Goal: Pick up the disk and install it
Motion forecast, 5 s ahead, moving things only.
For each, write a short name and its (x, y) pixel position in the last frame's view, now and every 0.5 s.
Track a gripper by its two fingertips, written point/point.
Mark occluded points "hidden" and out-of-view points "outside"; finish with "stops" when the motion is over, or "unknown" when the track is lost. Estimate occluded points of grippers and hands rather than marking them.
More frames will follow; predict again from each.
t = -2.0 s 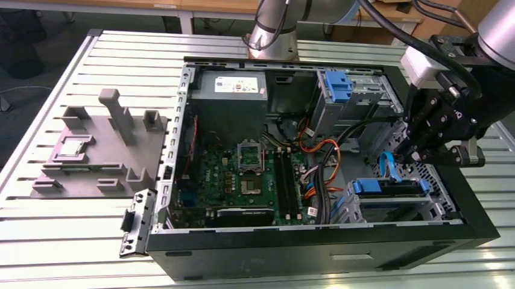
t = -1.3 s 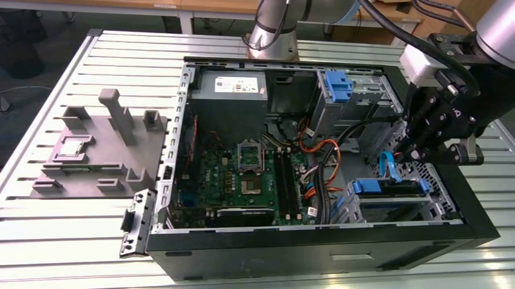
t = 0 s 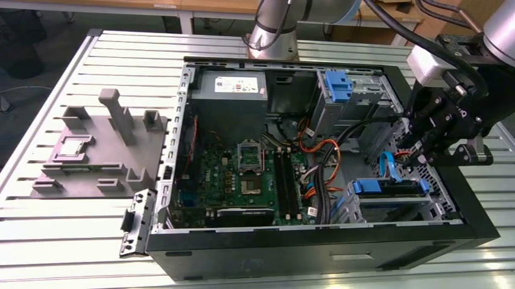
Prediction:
gripper: (402, 147)/(409, 163) (408, 147)/(415, 163) (414, 147)/(421, 163) (417, 147)/(424, 162) (419, 146)/(426, 162) stops

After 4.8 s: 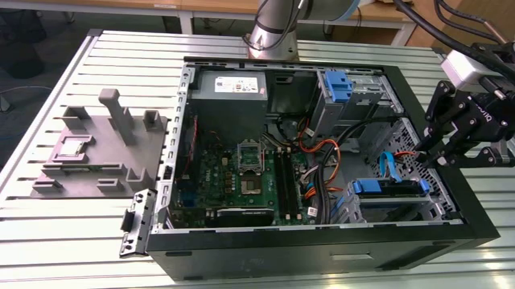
gripper: (420, 150)/(427, 165) (420, 150)/(427, 165) (421, 152)/(426, 163) (421, 152)/(426, 163) (421, 152)/(426, 162) (421, 155)/(423, 160) (414, 155)/(416, 161) (412, 158)/(415, 164) (412, 161)/(415, 167) stops

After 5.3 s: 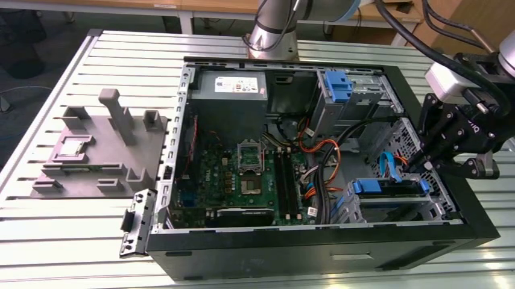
gripper: (413, 165)/(415, 169) (413, 165)/(415, 169) (415, 168)/(416, 172) (414, 170)/(416, 174) (414, 172)/(416, 176) (412, 173)/(414, 177) (409, 173)/(411, 177) stops

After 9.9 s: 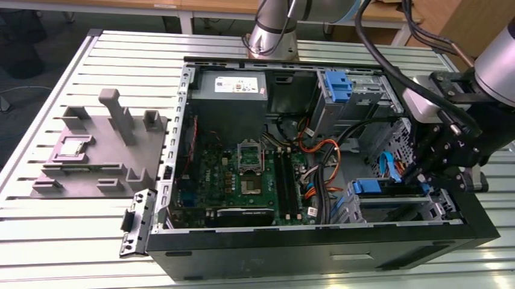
gripper: (407, 177)/(409, 180) (407, 177)/(408, 180) (406, 178)/(408, 181) (405, 179)/(407, 182) (405, 179)/(406, 183) (404, 179)/(406, 183) (404, 176)/(408, 184) (409, 172)/(413, 180) (414, 167)/(418, 175) stops

